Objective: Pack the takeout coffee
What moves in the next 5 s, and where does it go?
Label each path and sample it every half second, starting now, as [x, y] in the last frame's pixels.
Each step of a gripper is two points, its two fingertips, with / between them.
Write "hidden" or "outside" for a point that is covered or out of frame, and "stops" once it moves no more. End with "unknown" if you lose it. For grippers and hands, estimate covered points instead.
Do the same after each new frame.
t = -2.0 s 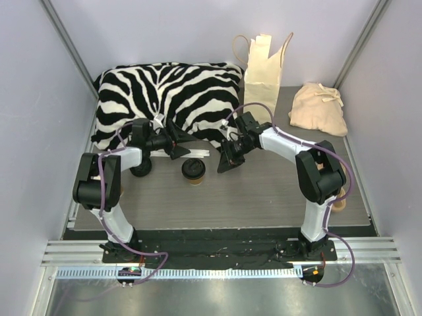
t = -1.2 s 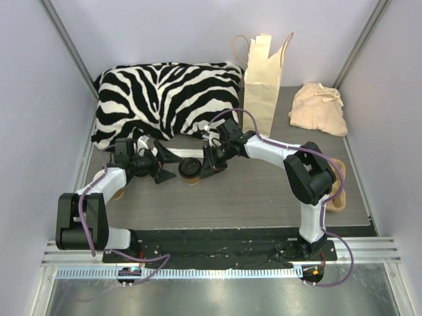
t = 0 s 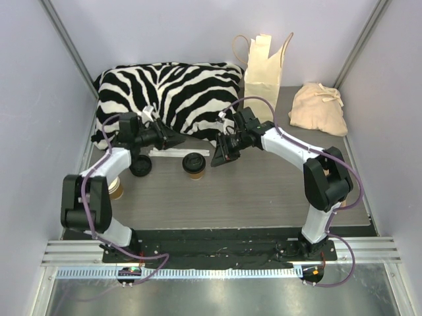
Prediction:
coffee cup with black lid: [194, 166] [194, 166] [194, 166] [194, 165] [193, 164] [192, 164] [185, 162] [176, 158] stops
robot's left gripper: [184, 140]/[185, 138] [199, 155]/[199, 155] [199, 161]/[199, 161] [199, 161]/[199, 161] [198, 160]/[199, 160] [186, 144]/[191, 141] [165, 138]/[171, 133] [155, 136]/[162, 130] [146, 129]/[159, 124] [137, 127]/[154, 125] [127, 136]/[148, 136]
robot's right gripper: [212, 166]/[214, 166] [205, 165]/[206, 164] [205, 164]/[207, 163] [203, 169]/[205, 169] [203, 168]/[207, 166] [199, 170]/[208, 163] [187, 170]/[196, 163] [177, 168]/[187, 161] [223, 123]/[236, 116] [274, 86]/[297, 85] [273, 90]/[295, 90]

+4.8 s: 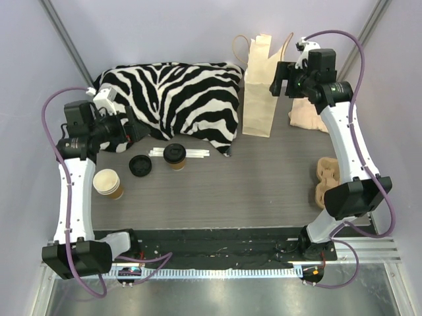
brown pulp cup carrier: [330, 184] [330, 184] [330, 184] [329, 183] [324, 178] [324, 178] [322, 179] [311, 178] [312, 166] [308, 165] [304, 167]
brown pulp cup carrier: [330, 185] [330, 185] [330, 185] [329, 184] [322, 179] [322, 179] [320, 180] [311, 180] [312, 168] [308, 166] [304, 168]
robot's left gripper: [129, 131]/[149, 130] [126, 141]/[147, 144] [131, 141]/[150, 146] [134, 140]/[152, 144] [134, 139]/[152, 143] [134, 142]/[152, 146] [134, 146]/[153, 149] [137, 146]/[155, 150] [151, 149]/[168, 155] [216, 167]/[228, 181] [247, 164]/[261, 177]
robot's right gripper: [271, 89]/[294, 89] [295, 121]/[319, 118] [336, 187]/[352, 182] [335, 197]/[347, 195] [340, 174]/[342, 173] [330, 165]/[341, 161] [316, 182]/[325, 181] [312, 179]/[312, 179] [315, 166]/[315, 165] [304, 169]/[306, 168] [301, 172]/[301, 172]

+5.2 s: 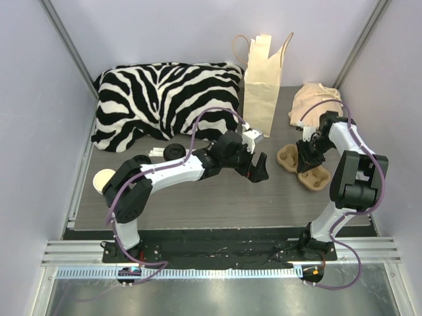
brown pulp cup carrier: [303, 167] [303, 168] [296, 167] [290, 166] [286, 167] stops
brown pulp cup carrier: [303, 169] [303, 169] [296, 168] [290, 168] [286, 169] stops
robot's left gripper: [252, 164]/[268, 176] [252, 167]/[269, 175] [257, 168]/[274, 172] [267, 169]/[282, 166] [274, 168]/[289, 163] [276, 166]/[291, 162] [278, 166]/[292, 161] [278, 166]/[288, 161] [278, 168]/[278, 168] stops
robot's right gripper: [298, 172]/[302, 172] [298, 174]/[302, 174] [296, 173]/[297, 173] [287, 173]/[287, 173] [281, 173]/[282, 173] stops

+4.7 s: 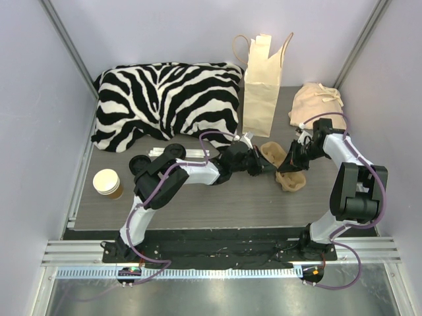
brown pulp cup carrier: [283, 167] [282, 167] [283, 167] [285, 163] [286, 162] [285, 162] [285, 161] [285, 161] [285, 161] [287, 154] [276, 149]
robot's left gripper: [275, 168]/[275, 168] [275, 170]/[275, 170] [274, 171]/[274, 171] [270, 176]/[270, 176] [281, 170]/[281, 170] [284, 172]/[285, 172] [281, 176]/[281, 176] [283, 175]/[283, 175] [282, 177]/[282, 177] [279, 179]/[279, 179] [251, 158]/[258, 154]
robot's right gripper: [279, 171]/[279, 171] [279, 172]/[279, 172] [279, 171]/[279, 172] [282, 166]/[283, 166] [284, 167]/[284, 167] [284, 167]/[284, 167] [284, 166]/[284, 166] [283, 166]/[284, 167] [282, 166]/[282, 166] [282, 163]/[282, 163] [276, 153]/[276, 153]

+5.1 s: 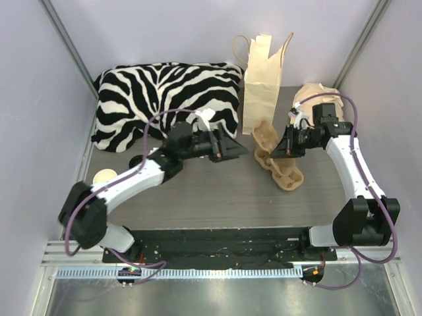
brown pulp cup carrier: [274, 148] [253, 163] [269, 160] [312, 158] [256, 160] [192, 181] [175, 185] stops
brown pulp cup carrier: [280, 169] [282, 168] [299, 164] [336, 163] [342, 165] stops
robot's left gripper: [239, 155]/[248, 151] [158, 117]/[175, 111] [146, 119]/[163, 111] [142, 119]/[159, 110] [126, 125]/[142, 112] [118, 131]/[134, 118] [116, 137]/[133, 124] [117, 137]/[134, 125] [127, 138]/[141, 126] stops
robot's right gripper: [272, 156]/[272, 156] [249, 173]/[249, 173] [269, 163]/[269, 163] [307, 162]/[307, 163] [264, 164]/[264, 164] [198, 189]/[198, 188] [176, 197]/[180, 193] [188, 173]/[199, 156] [243, 97]/[260, 77] [258, 100]/[267, 83] [267, 101]/[267, 101]

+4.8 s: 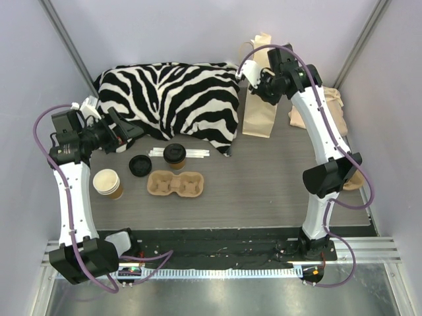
paper bag with handles: [262, 87] [261, 88] [260, 89] [260, 90] [257, 118] [254, 143] [247, 147] [244, 149] [244, 149] [244, 149] [241, 155]
robot's left gripper: [127, 140]/[142, 129] [128, 138]/[142, 128] [129, 140]/[143, 130] [130, 142]/[143, 131] [130, 141]/[143, 130] [130, 143]/[144, 132] [131, 144]/[144, 134] [131, 144]/[144, 134] [132, 147]/[145, 137] [134, 155]/[148, 146] [133, 164]/[149, 158]
robot's right gripper: [264, 100]/[265, 98] [270, 103]/[273, 98] [258, 101]/[271, 78] [258, 100]/[262, 91] [258, 117]/[259, 116] [248, 156]/[248, 156] [237, 149]/[248, 122] [266, 96]/[287, 74] [256, 107]/[270, 90] [252, 111]/[258, 103] [255, 109]/[255, 109]

